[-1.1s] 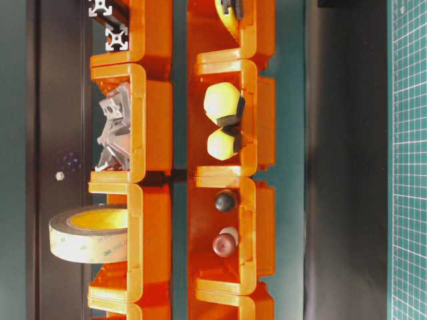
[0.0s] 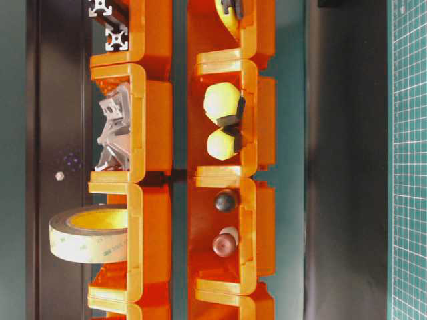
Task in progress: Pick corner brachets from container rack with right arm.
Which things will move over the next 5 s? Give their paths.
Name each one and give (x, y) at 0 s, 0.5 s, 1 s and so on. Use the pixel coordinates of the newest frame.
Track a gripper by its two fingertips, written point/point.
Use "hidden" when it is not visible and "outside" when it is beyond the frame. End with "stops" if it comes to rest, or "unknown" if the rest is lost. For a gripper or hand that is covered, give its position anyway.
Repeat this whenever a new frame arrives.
silver corner bracket: (111, 131) (111, 131) (111, 131) (111, 131) (111, 131) (116, 129) (122, 126) (123, 124) (117, 124) (104, 122) (92, 115)
black robot gripper: outside outside outside (30, 118)/(29, 116) (66, 132)/(65, 130) (102, 136)/(101, 133) (119, 133)/(118, 130) (120, 132)/(119, 130) (114, 132)/(113, 130) (100, 132)/(100, 130) (87, 129)/(88, 127)

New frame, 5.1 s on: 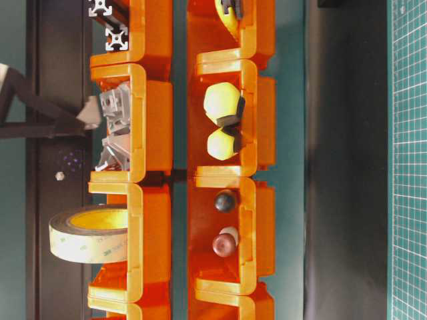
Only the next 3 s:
silver corner bracket: (89, 114) hidden hidden (28, 3) (255, 11) hidden hidden
black robot gripper: (85, 128)/(85, 126) outside outside (15, 6)/(16, 4) (234, 20)/(236, 16) outside outside

